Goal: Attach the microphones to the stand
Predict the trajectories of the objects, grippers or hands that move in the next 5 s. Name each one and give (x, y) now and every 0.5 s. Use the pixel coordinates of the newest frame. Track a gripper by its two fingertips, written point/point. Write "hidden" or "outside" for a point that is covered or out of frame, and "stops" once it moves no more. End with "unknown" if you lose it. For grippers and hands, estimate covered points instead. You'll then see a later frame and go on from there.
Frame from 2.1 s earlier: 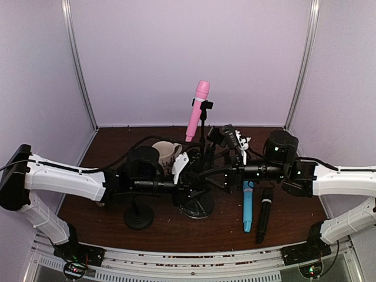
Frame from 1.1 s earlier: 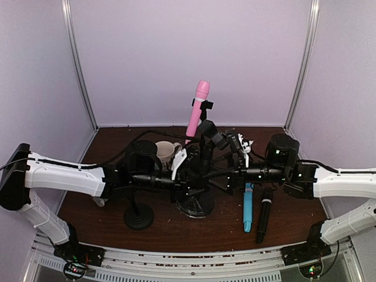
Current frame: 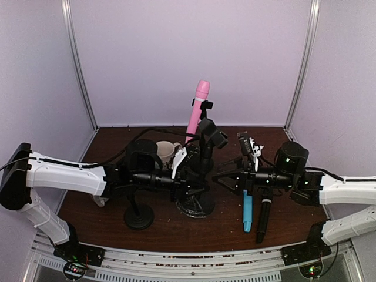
black microphone stand with taped base: (203, 175) (204, 177) (204, 177) (201, 170) (198, 173) (198, 176) (198, 177) (199, 175) (200, 172) (201, 167) (210, 181)
robot's left gripper: (207, 184)/(208, 187) (209, 188)/(209, 191) (209, 189)/(209, 192) (206, 178)/(207, 181) (201, 179)/(202, 182) (203, 187)/(203, 190) (203, 188)/(203, 192) (201, 183)/(202, 186) (199, 177)/(201, 180) (192, 170)/(201, 177) (165, 154)/(183, 167)
robot's right gripper: (213, 178)/(215, 169) (206, 175)/(207, 169) (206, 172)/(207, 167) (200, 163)/(203, 161) (198, 167)/(207, 159) (201, 167)/(204, 159) (197, 172)/(198, 167) (198, 168)/(200, 165) (198, 164)/(202, 161) (200, 160)/(204, 157) (210, 172)/(214, 169)

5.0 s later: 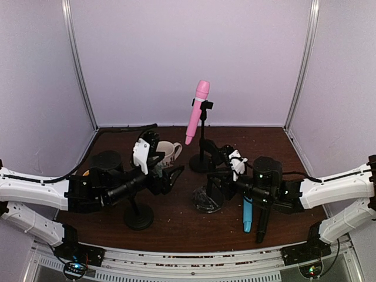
blue microphone: (248, 204) (248, 204) (248, 204) (248, 204) (248, 204) (248, 204) (239, 203) (246, 153) (231, 141) (214, 144) (198, 150)
black microphone stand with taped base: (210, 182) (205, 187) stops
robot's left gripper: (164, 154)/(183, 167) (164, 156)/(181, 171) (164, 158)/(182, 173) (161, 162)/(178, 177) (152, 155)/(168, 169) (148, 157)/(163, 172) (147, 158)/(162, 172) (149, 156)/(164, 170) (179, 137)/(195, 155) (206, 139)/(216, 152) (207, 146)/(211, 154)
robot's right gripper: (209, 174)/(213, 171) (202, 181)/(206, 177) (208, 180)/(219, 171) (240, 194)/(252, 191) (246, 209)/(258, 209) (245, 211)/(255, 210) (237, 214)/(244, 213) (240, 166)/(248, 168) (228, 162)/(232, 160) (203, 180)/(205, 175) (197, 183)/(200, 174)

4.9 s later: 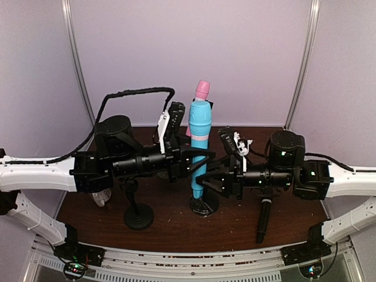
blue microphone: (199, 147) (193, 171) (196, 190) (200, 186) (206, 171) (208, 159) (199, 157) (191, 154) (188, 152) (190, 153) (192, 155)
robot's left gripper: (208, 145)/(213, 152) (202, 173)/(203, 183) (204, 196)/(202, 206) (200, 183)/(201, 202) (198, 189)/(199, 201) (195, 191)/(196, 201) (181, 184)/(183, 193) (175, 179)/(177, 188) stops
robot's right gripper: (197, 181)/(199, 172) (222, 183)/(223, 159) (194, 186)/(195, 166) (201, 166)/(203, 155) (213, 142)/(215, 136) (215, 151)/(220, 137) (220, 164)/(229, 147) (216, 175)/(224, 154) (212, 170)/(220, 153) (210, 170)/(217, 154) (205, 181)/(210, 166)

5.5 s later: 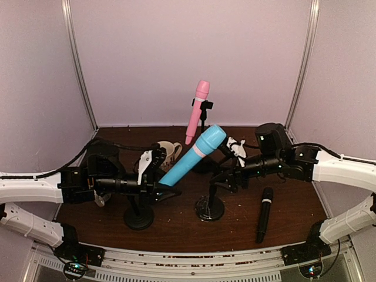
blue microphone: (193, 156) (195, 157) (196, 154) (197, 151) (196, 135) (198, 126) (199, 135) (200, 155) (201, 169) stops
black microphone stand with taped base: (211, 193) (211, 193) (211, 193) (211, 193) (211, 193) (211, 193) (211, 196) (210, 207) (209, 215) (208, 217) (206, 218)
robot's left gripper: (179, 182)/(180, 191) (180, 183)/(182, 192) (181, 180)/(182, 189) (183, 176)/(185, 184) (189, 160)/(191, 167) (193, 148)/(195, 155) (189, 157)/(190, 166) (188, 186)/(189, 197) (188, 190)/(191, 199) (190, 187)/(193, 195) (192, 189)/(196, 198)
robot's right gripper: (210, 182)/(216, 167) (217, 184)/(226, 168) (216, 182)/(224, 165) (217, 179)/(222, 169) (218, 178)/(222, 169) (218, 178)/(222, 170) (221, 181)/(224, 172) (220, 191)/(221, 182) (220, 196)/(220, 187) (219, 199)/(219, 190) (218, 201)/(218, 192)

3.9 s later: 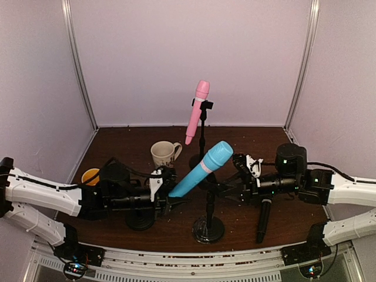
blue microphone: (201, 169) (201, 170) (201, 170) (204, 172) (206, 174) (204, 175) (203, 175) (203, 176) (201, 180) (200, 184) (200, 186)
black microphone stand with taped base: (209, 215) (208, 216) (207, 217) (206, 218) (205, 218) (202, 217) (201, 216) (200, 216) (200, 218) (200, 220) (200, 221)
robot's left gripper: (188, 190)/(191, 199) (189, 188)/(193, 197) (192, 189)/(195, 197) (197, 192)/(200, 201) (197, 192)/(201, 201) (196, 192)/(199, 201) (195, 193)/(199, 201) (195, 193)/(199, 202) (190, 190)/(197, 204) (186, 189)/(194, 206) (181, 189)/(189, 206)
robot's right gripper: (220, 195)/(221, 186) (219, 198)/(219, 189) (218, 201)/(218, 192) (217, 200)/(218, 191) (216, 199)/(217, 191) (214, 197)/(214, 189) (213, 198)/(214, 188) (214, 199)/(216, 185) (214, 200)/(217, 185) (217, 198)/(220, 182) (221, 200)/(224, 185)

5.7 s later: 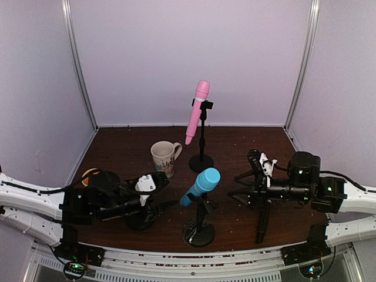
blue microphone: (200, 187) (200, 187) (200, 187) (200, 187) (202, 187) (204, 186) (206, 180) (200, 152) (198, 148) stops
black microphone stand with taped base: (200, 221) (200, 221) (200, 221) (200, 221) (201, 221) (202, 221) (202, 217) (200, 186) (200, 181) stops
robot's left gripper: (168, 183)/(177, 200) (165, 186)/(172, 202) (149, 177)/(159, 192) (162, 184)/(171, 204) (194, 179)/(199, 204) (202, 184)/(202, 203) (203, 178)/(204, 193) (197, 150)/(201, 161) (192, 138)/(202, 157) (159, 127)/(177, 150) (122, 164)/(138, 182)
robot's right gripper: (228, 194)/(234, 180) (233, 201)/(240, 188) (240, 193)/(252, 185) (220, 210)/(229, 191) (229, 207)/(234, 185) (228, 215)/(233, 193) (232, 211)/(239, 189) (233, 206)/(242, 185) (232, 202)/(245, 184) (231, 202)/(245, 185) (229, 200)/(246, 187)

